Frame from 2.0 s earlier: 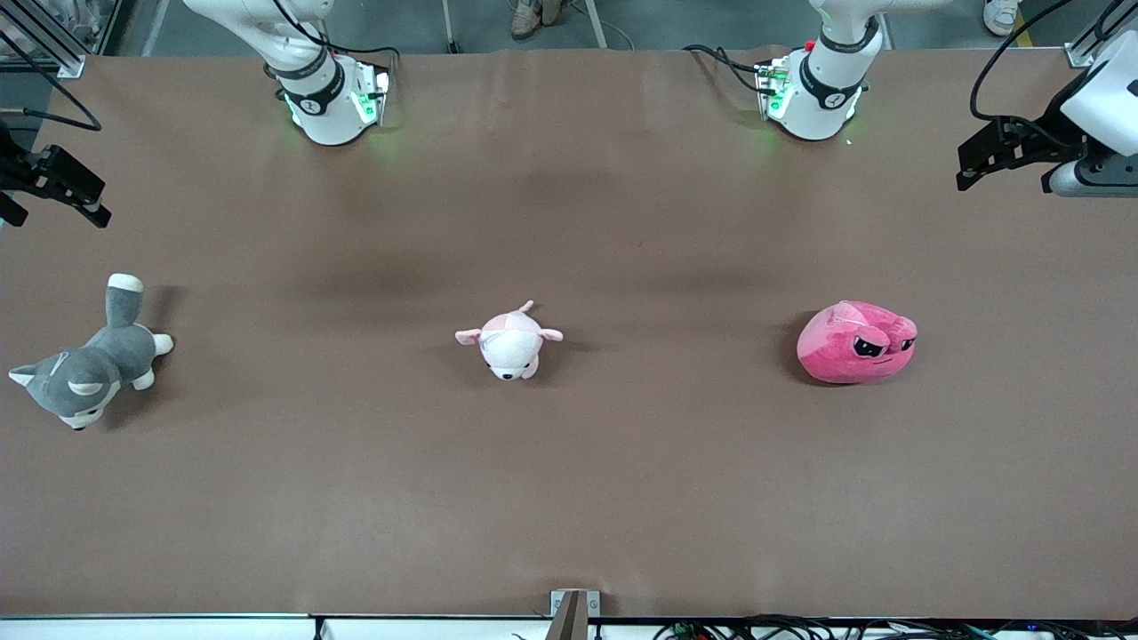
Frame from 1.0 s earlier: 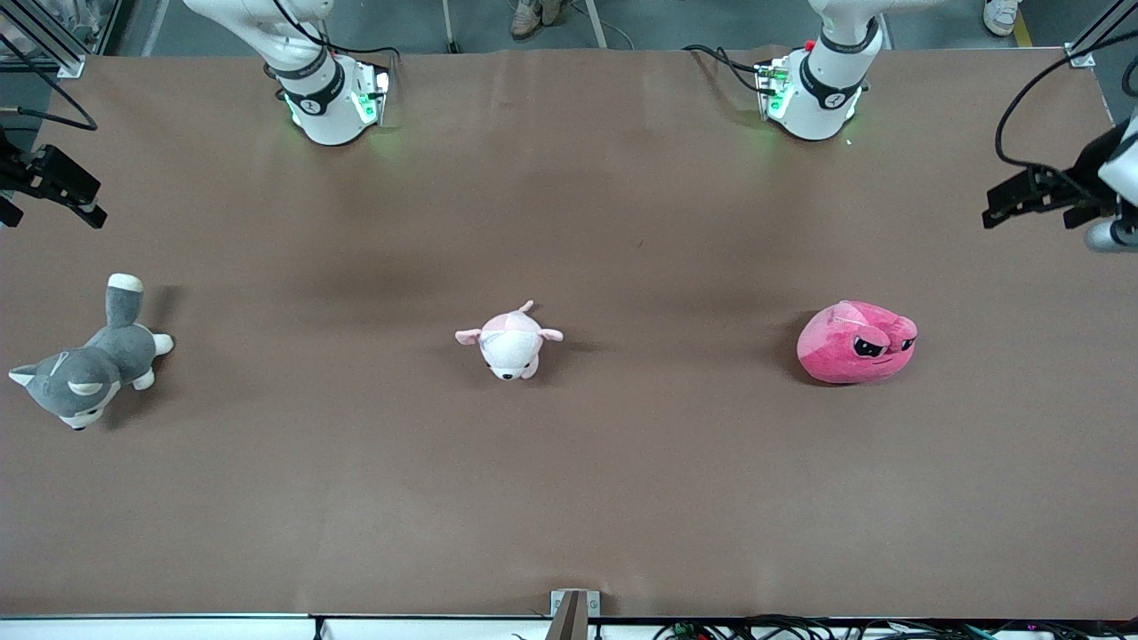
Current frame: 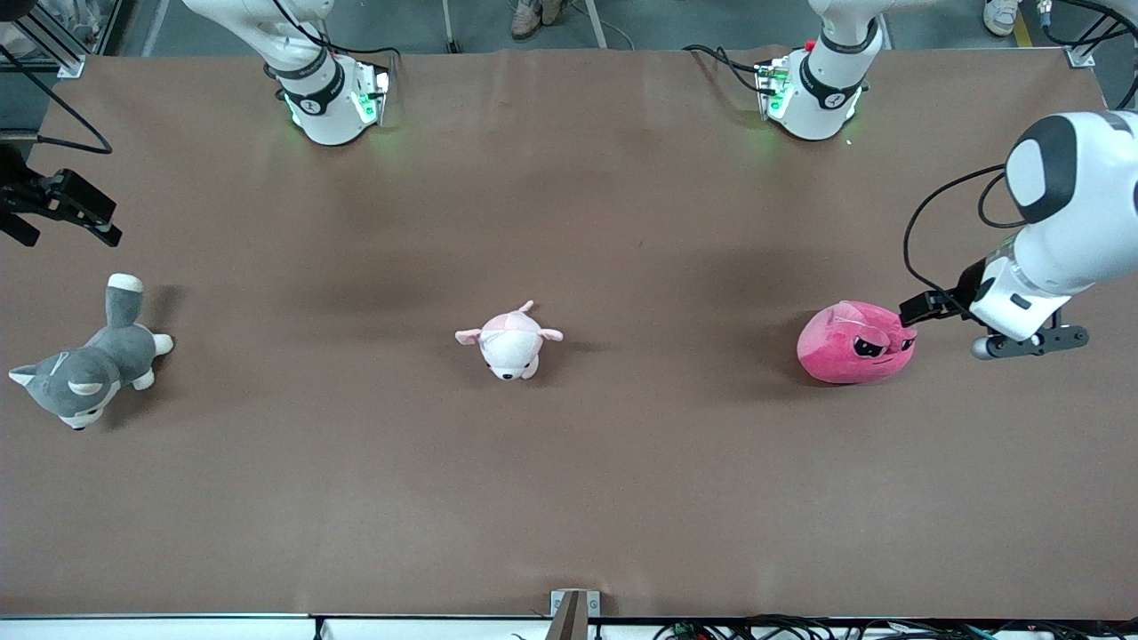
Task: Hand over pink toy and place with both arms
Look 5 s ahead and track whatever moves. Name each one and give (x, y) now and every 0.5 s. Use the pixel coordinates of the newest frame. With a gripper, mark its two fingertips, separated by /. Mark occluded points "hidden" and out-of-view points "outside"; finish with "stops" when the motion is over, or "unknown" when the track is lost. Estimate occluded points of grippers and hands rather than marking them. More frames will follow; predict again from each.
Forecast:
bright pink round plush toy: (857, 343) (857, 343) (857, 343) (857, 343) (859, 345) (862, 345) (844, 346) (825, 348) (751, 329) (630, 289) (542, 271)
robot's left gripper: (905, 322)/(961, 315) (891, 323)/(942, 315) (895, 323)/(946, 315) (891, 334)/(940, 326) (888, 341)/(925, 335) (895, 345)/(910, 343) (897, 347)/(906, 345) (869, 326)/(879, 325) (779, 302)/(790, 303) (637, 253)/(648, 254) (538, 228)/(549, 227)
robot's right gripper: (39, 240)/(115, 241) (42, 246)/(117, 246) (42, 246)/(117, 246) (41, 246)/(117, 246) (41, 247)/(117, 247) (41, 248)/(117, 248) (41, 248)/(117, 248) (41, 248)/(116, 248) (40, 248)/(116, 249) (43, 252)/(118, 252) (54, 259)/(127, 259)

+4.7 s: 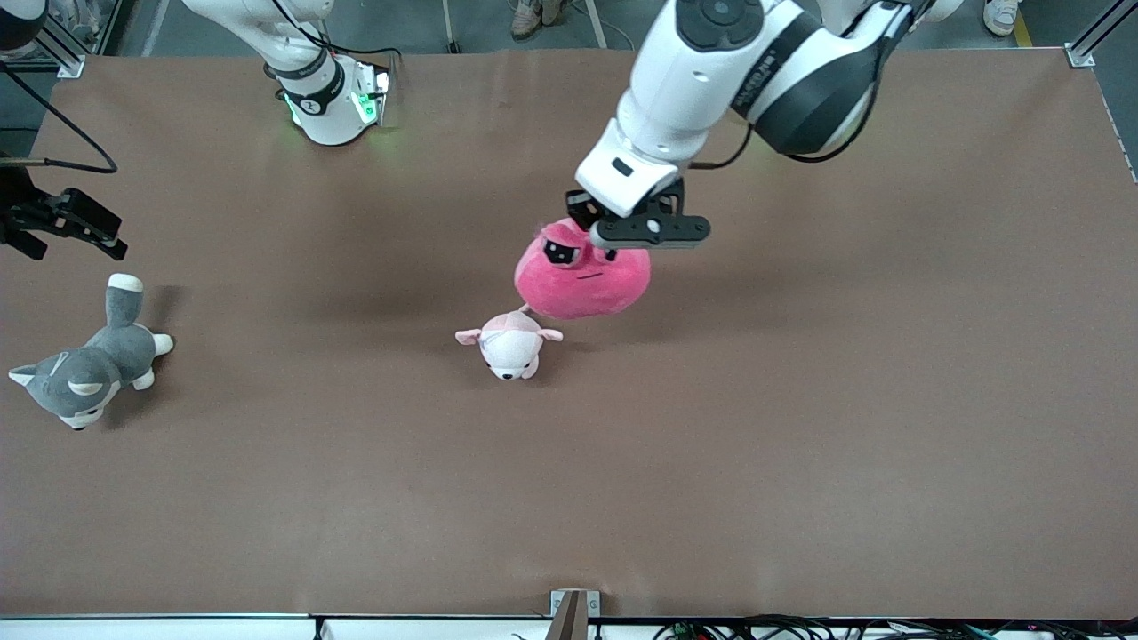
bright pink round plush toy: (581, 272) (518, 271) (473, 263) (457, 250) stops
robot's left gripper: (595, 239)/(606, 239) (509, 233)/(520, 231) (457, 213)/(468, 212) (449, 205)/(457, 204) stops
robot's right gripper: (46, 254)/(121, 254) (55, 259)/(128, 259) (77, 283)/(145, 283) (168, 286)/(225, 275) (305, 285)/(355, 267) (343, 272)/(386, 254) (361, 254)/(409, 233) (371, 244)/(418, 223) (377, 234)/(422, 213) (387, 229)/(431, 208) (392, 227)/(434, 206)

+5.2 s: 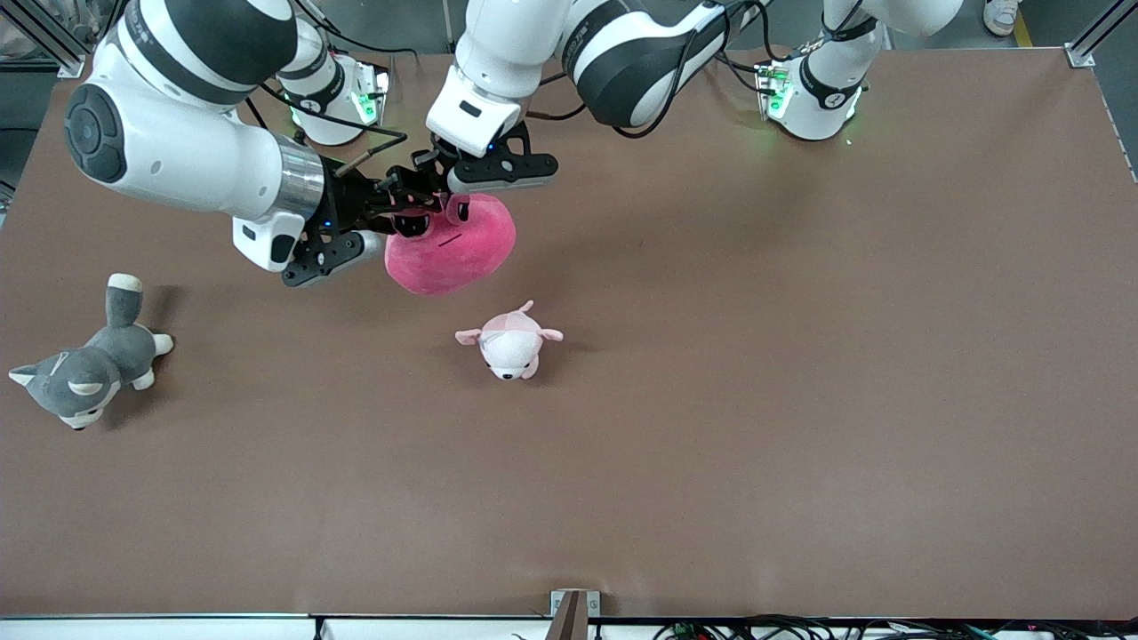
bright pink round plush toy: (450, 244) (448, 242) (449, 244) (450, 245) (452, 247) (453, 247) (454, 247) (454, 249) (438, 263) (416, 276) (368, 280)
robot's left gripper: (443, 201)/(450, 200) (441, 199)/(449, 198) (440, 196)/(447, 196) (444, 203)/(452, 202) (444, 203)/(452, 202) (446, 204)/(453, 203) (446, 203)/(454, 203) (446, 203)/(453, 202) (444, 203)/(455, 202) (423, 199)/(477, 192) (467, 200)/(527, 187)
robot's right gripper: (396, 225)/(438, 204) (395, 223)/(437, 202) (385, 221)/(428, 201) (384, 217)/(426, 197) (385, 217)/(427, 197) (387, 219)/(429, 199) (399, 216)/(431, 200) (416, 209)/(425, 204) (412, 212)/(417, 210) (382, 224)/(387, 222) (334, 233)/(339, 231)

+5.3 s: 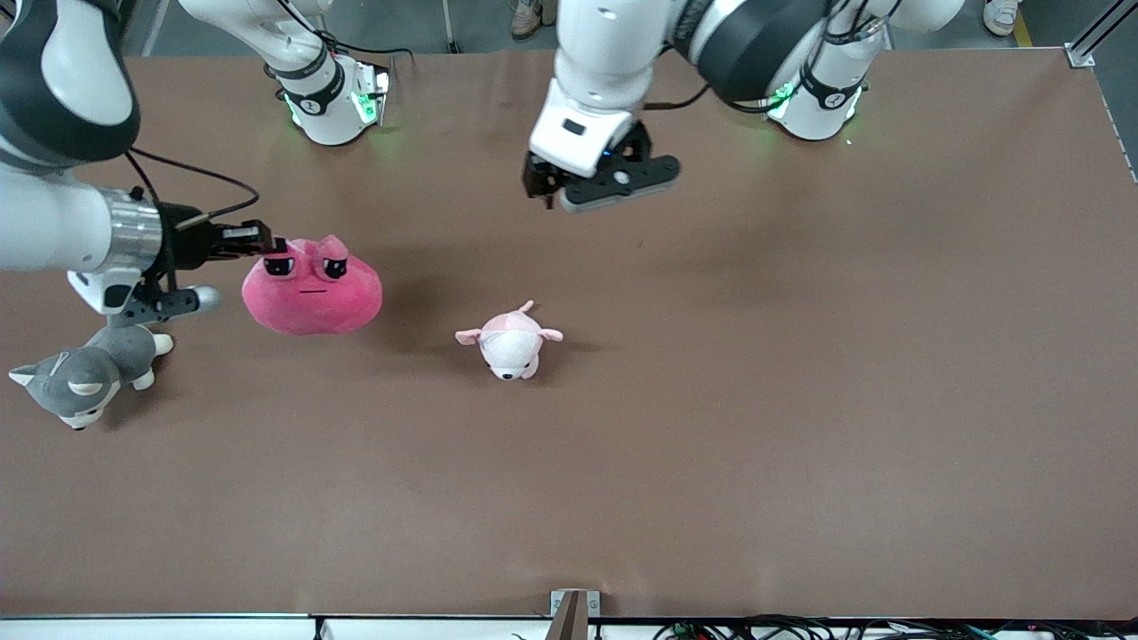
bright pink round plush toy: (311, 290) (279, 307) (274, 321) (273, 334) (270, 347) (273, 360) (277, 357) (276, 352) (278, 354) (281, 354) (289, 350)
robot's left gripper: (551, 201)/(614, 185) (654, 241)/(718, 220) (731, 265)/(797, 242) (771, 257)/(844, 239) (876, 244)/(960, 237) (918, 227)/(1006, 227) (951, 201)/(1038, 203) (949, 185)/(1032, 188) (963, 189)/(1046, 196) stops
robot's right gripper: (277, 248)/(282, 247) (238, 271)/(242, 269) (233, 287)/(236, 286) (234, 300)/(237, 299) (226, 316)/(229, 315) (232, 332)/(235, 331) (232, 333)/(235, 332) (230, 325)/(232, 324) (230, 327)/(232, 326) (236, 324)/(238, 324) (246, 323)/(248, 322)

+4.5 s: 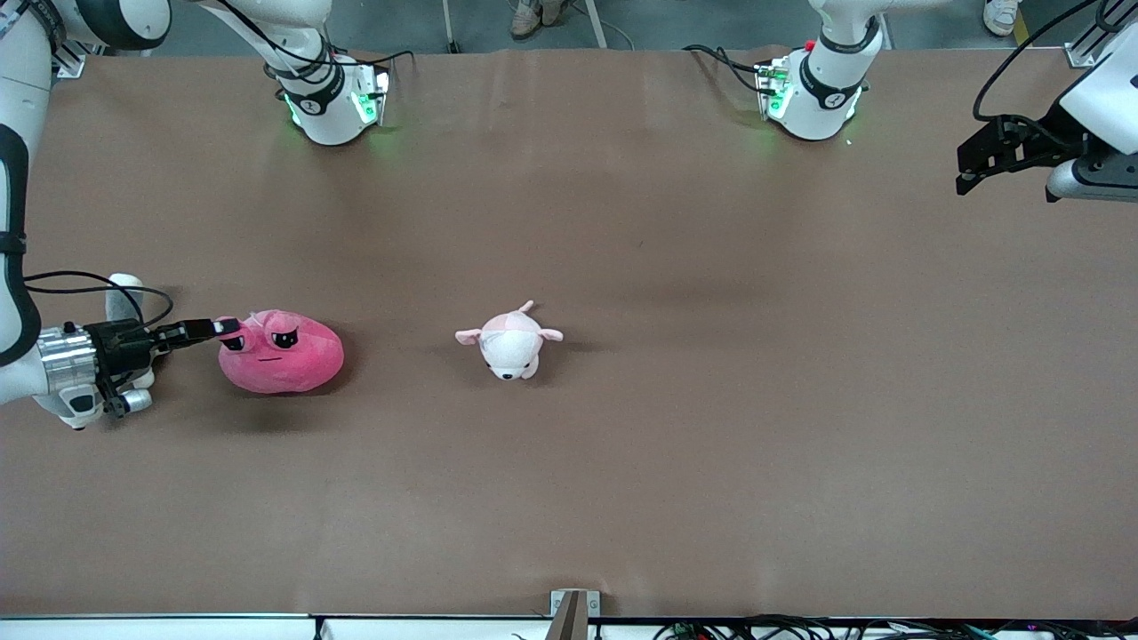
bright pink round plush toy: (281, 354) (289, 350) (297, 346) (303, 346) (307, 348) (308, 349) (303, 352) stops
robot's right gripper: (235, 324)/(237, 324) (245, 323)/(247, 322) (254, 319)/(256, 318) (259, 320)/(260, 319) (263, 321)/(264, 321) (265, 323)/(266, 322) (268, 323)/(269, 322) (264, 330)/(271, 324) (248, 335)/(259, 327) (225, 330)/(234, 323) (144, 319)/(165, 308)

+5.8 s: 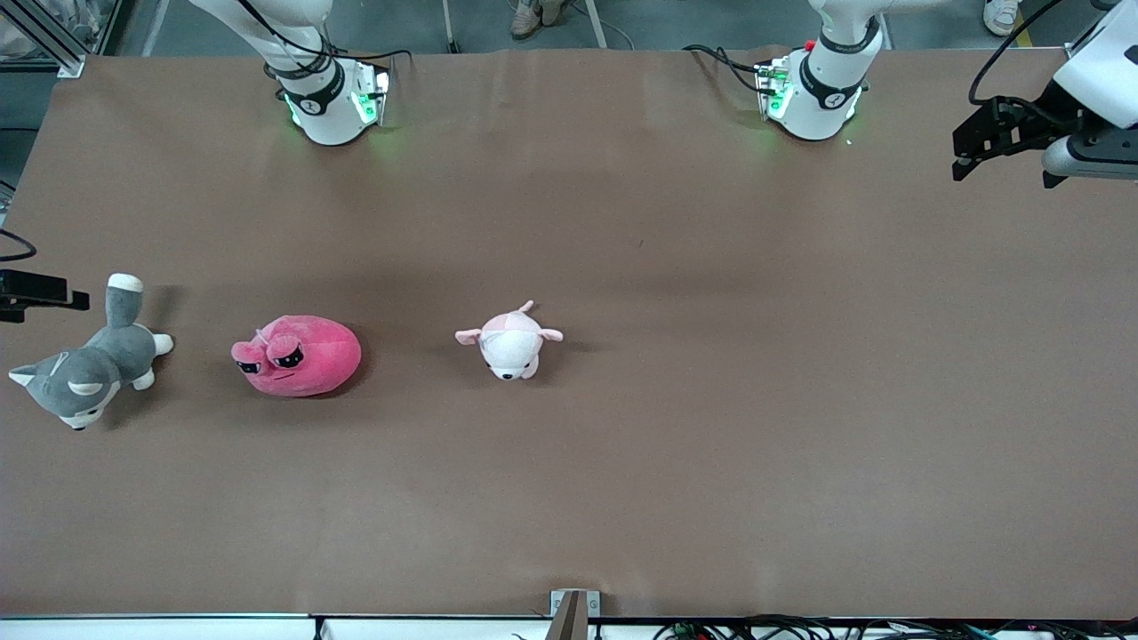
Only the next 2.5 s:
robot's right gripper: (25, 314)/(85, 303) outside/(53, 330) outside/(46, 293) outside/(58, 253) outside/(73, 262) (14, 275)/(91, 276)

